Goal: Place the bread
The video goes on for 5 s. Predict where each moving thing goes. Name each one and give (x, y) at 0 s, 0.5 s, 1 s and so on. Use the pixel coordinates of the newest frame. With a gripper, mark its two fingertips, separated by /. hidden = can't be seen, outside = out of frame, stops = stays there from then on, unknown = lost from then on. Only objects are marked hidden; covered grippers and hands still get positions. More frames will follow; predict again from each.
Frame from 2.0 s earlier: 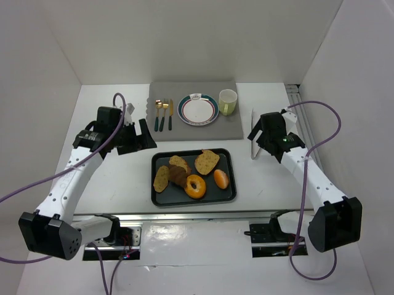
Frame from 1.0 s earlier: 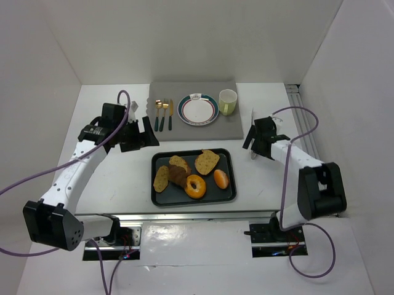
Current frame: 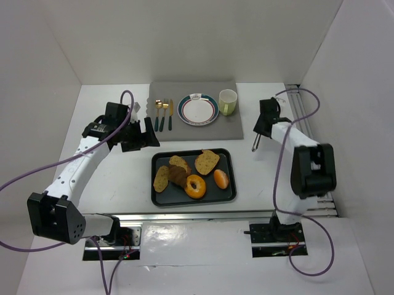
metal tongs: (260, 129) (254, 157) (246, 164) (239, 180) (236, 186) (227, 165) (195, 118) (200, 113) (203, 140) (197, 163) (194, 181)
small orange bread roll: (221, 179) (221, 179) (221, 179) (221, 179) (222, 179) (211, 154) (184, 106) hidden (195, 105) stops
robot's right gripper: (259, 130)/(263, 131) (249, 158)/(258, 161) (241, 166)/(252, 168) (233, 182)/(245, 182) (232, 190)/(243, 189) (224, 168)/(231, 167) (191, 120)/(198, 119) (193, 118)/(206, 118) (200, 127)/(211, 126) (192, 172)/(204, 169) (191, 186)/(205, 181)

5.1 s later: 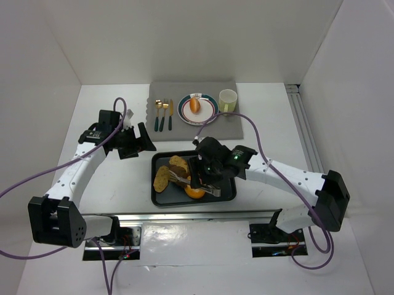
metal tongs: (194, 184) (195, 165) (195, 121) (193, 112) (193, 114) (204, 125) (213, 170) (217, 169) (220, 176) (223, 179) (223, 174)
dark brown croissant: (179, 175) (181, 157) (186, 108) (188, 104) hidden (188, 107) stops
robot's left gripper: (138, 155)/(155, 148) (138, 152)/(155, 146) (136, 147)/(154, 140) (134, 146)/(151, 140) (134, 147)/(151, 141) (133, 148)/(151, 141) (135, 150)/(152, 144) stops
robot's right gripper: (192, 186)/(205, 182) (192, 171)/(202, 168) (189, 123)/(199, 121) (190, 116)/(200, 115) (184, 118)/(198, 116) (206, 130)/(218, 129) (207, 171)/(219, 171) (214, 169)/(226, 170) (216, 178)/(226, 180) (218, 178)/(228, 182) (221, 177)/(226, 179)

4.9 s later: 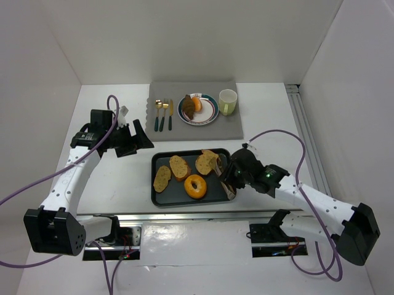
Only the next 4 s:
metal tongs: (222, 178) (224, 162) (218, 121) (217, 114) (216, 113) (217, 111) (231, 113) (256, 130) (258, 138)
large seeded bread slice: (207, 162) (206, 145) (206, 107) (204, 102) (204, 105) (208, 107) stops
robot's right gripper: (220, 178)/(225, 180) (221, 161)/(225, 162) (215, 120)/(220, 121) (215, 116)/(218, 117) (211, 114)/(218, 116) (210, 110)/(219, 112) (220, 112)/(230, 114) (255, 135)/(264, 138) (250, 132)/(268, 137)

